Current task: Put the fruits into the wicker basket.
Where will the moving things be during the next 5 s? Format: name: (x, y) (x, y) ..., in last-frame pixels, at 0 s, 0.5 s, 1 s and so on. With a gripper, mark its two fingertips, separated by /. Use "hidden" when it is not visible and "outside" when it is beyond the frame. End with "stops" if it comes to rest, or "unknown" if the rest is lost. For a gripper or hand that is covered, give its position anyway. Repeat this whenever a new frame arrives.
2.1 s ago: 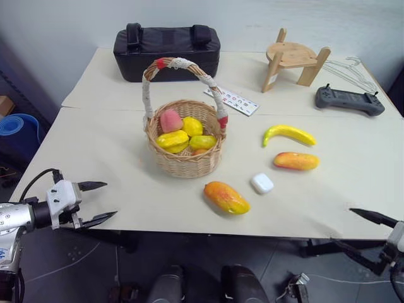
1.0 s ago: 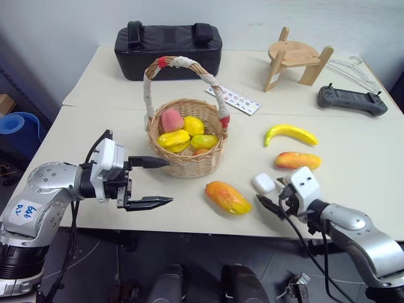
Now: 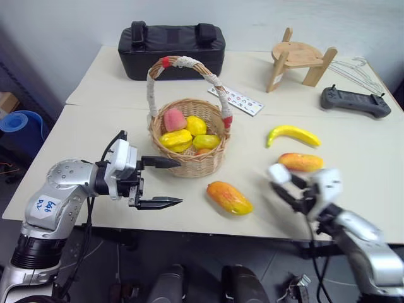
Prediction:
white earbud case: (279, 174) (387, 180) (379, 182) (376, 182) (375, 181) (372, 179) (372, 179) (372, 179) (373, 180) (378, 183) hidden
plump orange mango: (230, 198) (227, 198) (227, 198) (226, 198) (217, 187) (184, 144) (187, 141) (189, 140) stops
slender red-yellow mango: (300, 162) (296, 160) (296, 160) (296, 160) (296, 160) hidden hidden hidden (296, 160) (298, 161) (283, 160)
wicker basket: (190, 129) (186, 129) (186, 129) (186, 129) (184, 130) (180, 130) (180, 130) (182, 130) stops
left gripper: (181, 164)/(183, 200) (190, 158)/(193, 193) (184, 162)/(187, 197) (153, 176)/(155, 207) (149, 176)/(153, 207) (141, 165)/(153, 193) (146, 163)/(158, 192) (166, 157)/(174, 188) (182, 152)/(187, 186) (183, 154)/(188, 188) (172, 156)/(181, 189)
right gripper: (285, 174)/(270, 182) (391, 183)/(374, 183) (362, 180)/(345, 181) (257, 180)/(244, 205) (222, 180)/(206, 203) (191, 132)/(173, 156) (179, 119)/(162, 145) (286, 167)/(261, 188) (359, 194)/(332, 212) (308, 147)/(292, 169) (289, 156)/(274, 175)

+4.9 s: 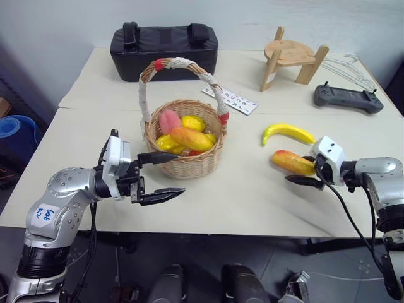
plump orange mango: (192, 139) (187, 139) (184, 140) (186, 140) (189, 141) (186, 141) stops
slender red-yellow mango: (294, 163) (238, 148) (182, 117) (161, 142) (169, 152) (165, 153) stops
yellow banana: (288, 132) (283, 130) (282, 130) (282, 130) (285, 131) (281, 130) (283, 129) (278, 129) (278, 121) (220, 157) (164, 131)
wicker basket: (184, 130) (179, 131) (175, 131) (177, 129) (181, 130) (176, 131) stops
left gripper: (179, 156)/(186, 189) (148, 159)/(160, 187) (139, 159)/(156, 186) (151, 150)/(167, 179) (170, 144)/(179, 175) (170, 144)/(178, 176) (172, 148)/(179, 181) (174, 148)/(182, 181) (168, 146)/(178, 178) (143, 146)/(157, 174) (128, 156)/(143, 181)
right gripper: (299, 158)/(285, 177) (247, 149)/(232, 168) (191, 117)/(172, 132) (202, 149)/(189, 173) (335, 172)/(309, 186) (342, 173)/(313, 185) (263, 132)/(243, 140) (258, 134)/(246, 136) (265, 138)/(259, 140) (238, 178)/(233, 186) (185, 153)/(181, 161)

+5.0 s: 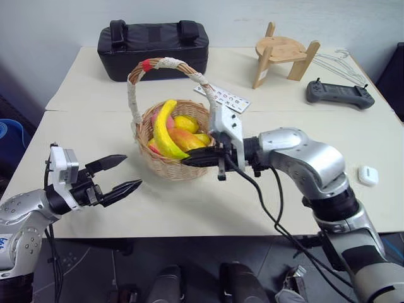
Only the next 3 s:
plump orange mango: (185, 141) (185, 143) (181, 143) (233, 132) (289, 128) (304, 134) (306, 136)
slender red-yellow mango: (163, 151) (164, 153) (160, 154) (211, 135) (267, 123) (283, 127) (285, 129)
yellow banana: (164, 131) (177, 127) (172, 127) (235, 114) (297, 111) (314, 120) (316, 122)
wicker basket: (174, 131) (174, 131) (169, 131) (233, 116) (296, 110) (311, 121) (314, 123)
left gripper: (128, 156)/(143, 181) (127, 150)/(144, 174) (132, 141)/(149, 167) (143, 138)/(158, 163) (156, 137)/(169, 162) (161, 145)/(172, 171) (145, 170)/(154, 197)
right gripper: (185, 153)/(181, 161) (217, 151)/(213, 183) (201, 104)/(193, 124) (258, 101)/(252, 112) (320, 106)/(312, 112) (344, 131)/(328, 142) (351, 165)/(331, 194)

